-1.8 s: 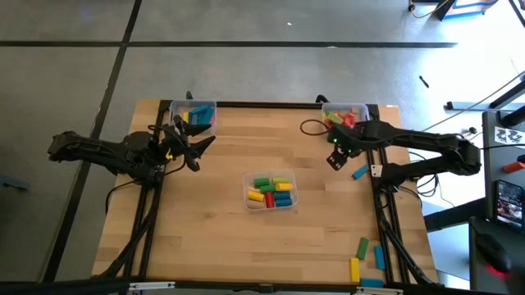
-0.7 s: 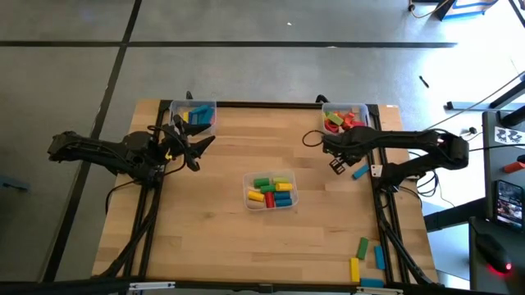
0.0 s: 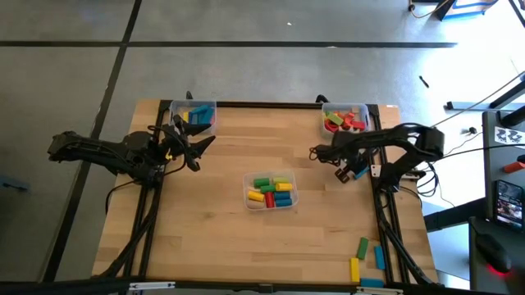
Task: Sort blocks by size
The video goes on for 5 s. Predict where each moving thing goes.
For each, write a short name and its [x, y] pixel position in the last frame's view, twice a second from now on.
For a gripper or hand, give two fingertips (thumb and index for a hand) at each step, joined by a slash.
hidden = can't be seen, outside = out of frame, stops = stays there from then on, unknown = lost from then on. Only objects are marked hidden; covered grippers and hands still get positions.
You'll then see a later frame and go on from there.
blue rectangular block: [361, 171] hidden hidden hidden hidden hidden [329, 175] [328, 176] stops
robot's right gripper: [363, 169]/[363, 169] [365, 175]/[365, 175] [362, 174]/[362, 174] [359, 172]/[359, 172] [354, 175]/[354, 175] [334, 178]/[334, 178] [326, 172]/[326, 172] [331, 165]/[331, 165] [334, 174]/[336, 169] [325, 179]/[326, 168] [326, 181]/[326, 172]

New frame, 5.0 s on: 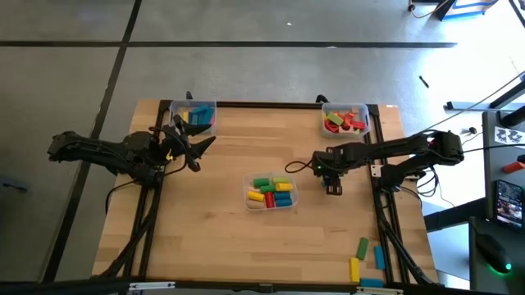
blue rectangular block: [326, 179] hidden hidden hidden hidden [311, 175] [308, 173] [293, 149] [266, 141] [242, 127] [225, 110]
robot's right gripper: [326, 181]/[326, 172] [326, 182]/[327, 173] [307, 172]/[311, 164] [313, 176]/[315, 167] [309, 182]/[310, 173] [309, 181]/[310, 175] [306, 175]/[307, 172] [291, 152]/[293, 148] [264, 132]/[265, 128] [243, 126]/[244, 125] [251, 138]/[255, 129]

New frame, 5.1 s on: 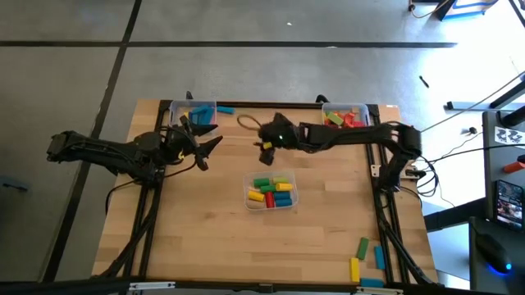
robot's right gripper: [254, 142]/[258, 132] [306, 186]/[309, 177] [345, 237]/[352, 231] [351, 274]/[364, 271] [348, 274]/[362, 272] [346, 270]/[354, 268] [347, 269]/[354, 268] [347, 269]/[353, 268] [344, 269]/[349, 267] [334, 262]/[340, 260] [324, 248]/[330, 246]

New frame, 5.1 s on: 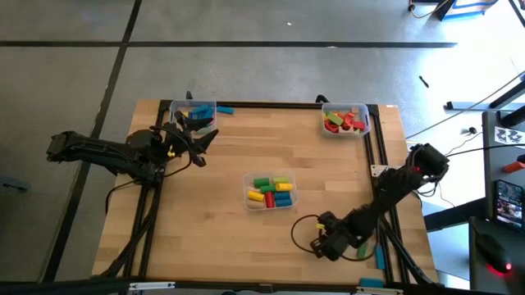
yellow rectangular block: hidden hidden [295, 208] [279, 192] [264, 166] [250, 139] [232, 120] hidden hidden hidden [212, 117]
human hand: outside outside outside outside outside outside outside outside [221, 288]/[218, 279] [223, 290]/[223, 282] [225, 293]/[230, 286]
robot's right gripper: [322, 246]/[327, 243] [311, 236]/[315, 232] [293, 217]/[297, 213] [278, 203]/[281, 198] [261, 172]/[264, 167] [247, 143]/[250, 138] [230, 124]/[233, 120] [207, 106]/[211, 102] [204, 105]/[208, 101] [202, 107]/[209, 100] [211, 94]/[219, 86]

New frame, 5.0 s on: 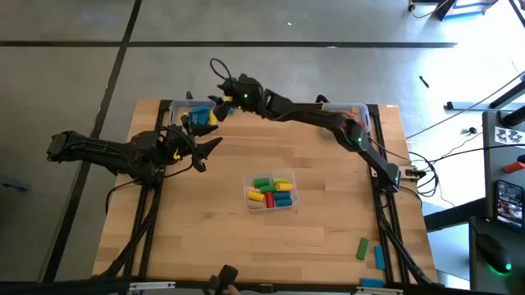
robot's right gripper: [211, 94]/[219, 86] [235, 88]/[242, 76] [277, 120]/[284, 107] [301, 171]/[309, 157] [323, 198]/[333, 187] [346, 224]/[357, 216] [358, 256]/[372, 254] [358, 253]/[370, 252] [356, 254]/[368, 253] [350, 250]/[361, 245] [342, 246]/[352, 240]

